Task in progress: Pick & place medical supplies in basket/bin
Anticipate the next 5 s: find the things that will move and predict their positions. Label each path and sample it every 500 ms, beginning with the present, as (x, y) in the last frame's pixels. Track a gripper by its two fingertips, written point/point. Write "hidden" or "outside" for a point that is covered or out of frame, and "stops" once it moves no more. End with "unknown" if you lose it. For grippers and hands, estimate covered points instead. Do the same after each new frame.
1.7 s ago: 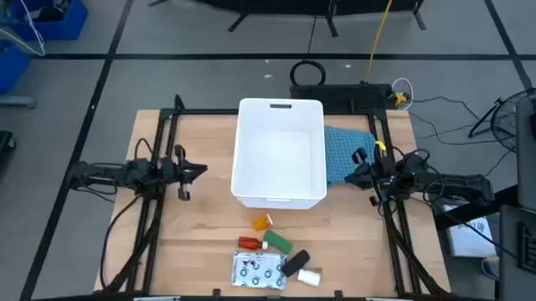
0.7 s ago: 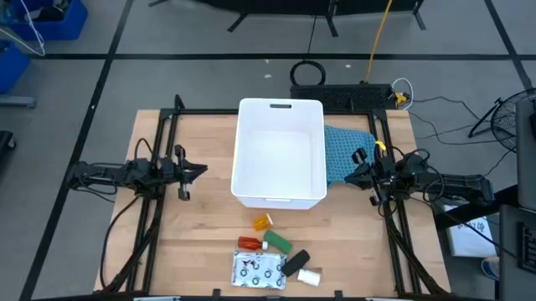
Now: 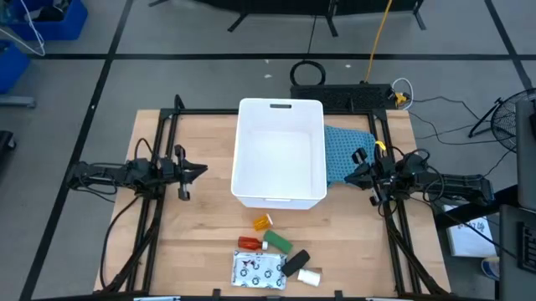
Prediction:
robot's left gripper: (207, 166)/(207, 168) (207, 166)/(207, 168) (207, 166)/(207, 168) (207, 166)/(207, 168) (207, 166)/(207, 168) (206, 164)/(206, 166) (205, 157)/(206, 159) (205, 156)/(206, 158) (203, 153)/(204, 154) stops
robot's right gripper: (343, 180)/(343, 180) (343, 180)/(343, 180) (343, 180)/(343, 180) (343, 180)/(343, 180) (344, 179)/(344, 179) (358, 173)/(358, 173) (327, 204)/(326, 202) (306, 259)/(304, 249) (311, 281)/(310, 263) (308, 286)/(309, 269) (312, 287)/(312, 270)

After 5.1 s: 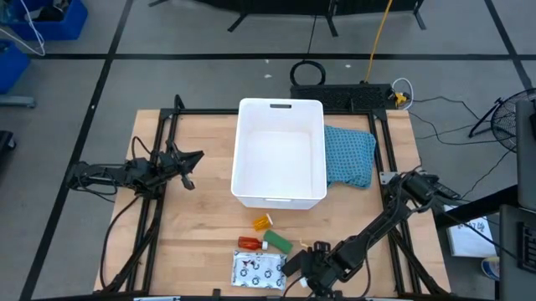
small white bottle: (307, 279) (304, 279) (303, 278) (302, 278) (301, 278) (301, 278) (301, 278) (301, 278) (302, 278) (297, 280) (294, 275)
robot's right gripper: (313, 287)/(312, 270) (312, 281)/(310, 270) (308, 277)/(307, 270) (312, 279)/(309, 275) (308, 277)/(299, 270) (304, 285)/(289, 274) (311, 285)/(297, 277) (308, 283)/(294, 276) (309, 280)/(298, 272) (301, 283)/(293, 276) (298, 280)/(290, 271)

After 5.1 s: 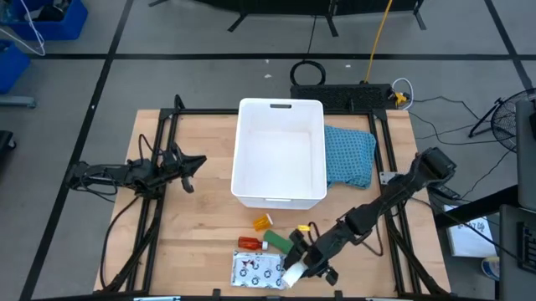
small white bottle: (294, 274) (284, 189) (274, 124) (270, 147) hidden hidden (277, 161) (277, 160) (276, 158) stops
robot's right gripper: (297, 277)/(289, 267) (283, 199)/(281, 186) (274, 129)/(274, 118) (276, 152)/(273, 143) (276, 162)/(273, 154) (278, 162)/(275, 150) (289, 139)/(287, 123) (320, 176)/(318, 169) (341, 187)/(341, 187) (344, 182)/(344, 182) (342, 190)/(342, 190)

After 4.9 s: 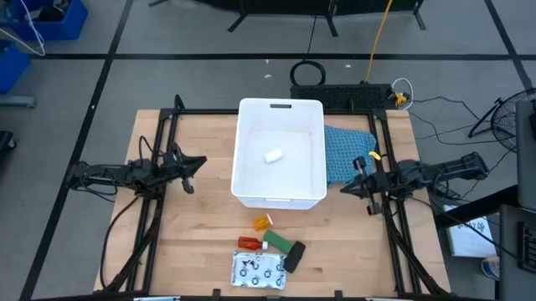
robot's left gripper: (206, 158)/(207, 159) (206, 158)/(207, 160) (206, 158)/(207, 160) (207, 161)/(208, 163) (210, 167)/(210, 169) (231, 187)/(231, 189) (236, 186)/(237, 188) (224, 187)/(225, 189) (214, 169)/(215, 171) stops
robot's right gripper: (342, 190)/(342, 190) (342, 190)/(342, 190) (341, 189)/(341, 189) (340, 187)/(340, 187) (340, 182)/(340, 182) (341, 182)/(341, 182) (341, 182)/(341, 182) (337, 173)/(337, 173) (340, 177)/(340, 177) (340, 168)/(340, 168) (326, 185)/(326, 185)

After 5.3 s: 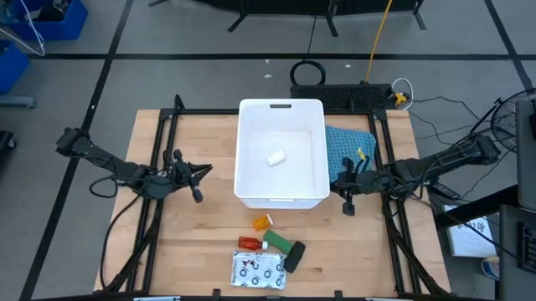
white patterned pouch: (259, 270) (259, 270) (259, 270) (259, 270) (259, 270) (259, 270) (259, 270) (261, 271) (266, 272) (247, 252) (223, 218)
robot's left gripper: (212, 165)/(213, 167) (212, 165)/(213, 167) (214, 169)/(215, 171) (214, 166)/(215, 168) (226, 196)/(226, 197) (252, 238)/(253, 249) (256, 246)/(256, 263) (259, 248)/(259, 258) (259, 258)/(259, 258) (247, 248)/(247, 248) (215, 207)/(215, 207)
robot's right gripper: (324, 188)/(324, 188) (337, 182)/(337, 182) (337, 181)/(337, 181) (341, 179)/(341, 179) (341, 178)/(341, 178) (343, 177)/(343, 177) stops

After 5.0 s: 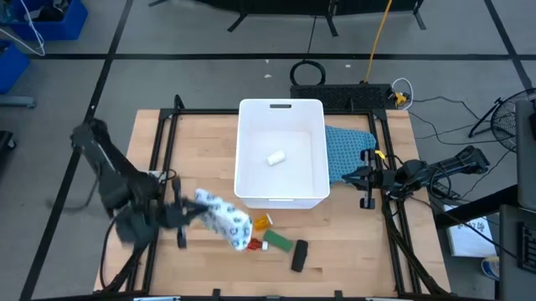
white patterned pouch: (223, 218) (240, 174) (285, 135) (283, 143) (281, 147) stops
robot's left gripper: (215, 207)/(215, 207) (236, 138)/(236, 138) (278, 116)/(278, 116) (278, 135)/(278, 135) (278, 125)/(278, 135) (224, 140)/(224, 145) (216, 198)/(216, 198) (213, 204)/(213, 204) (216, 199)/(216, 199) (218, 193)/(217, 194) (218, 193)/(217, 195)
robot's right gripper: (345, 176)/(345, 176) (345, 176)/(345, 176) (345, 175)/(345, 175) (343, 176)/(343, 176) (343, 177)/(343, 177) (343, 182)/(343, 182) (342, 189)/(342, 189) (340, 189)/(340, 189) (339, 184)/(339, 184) stops

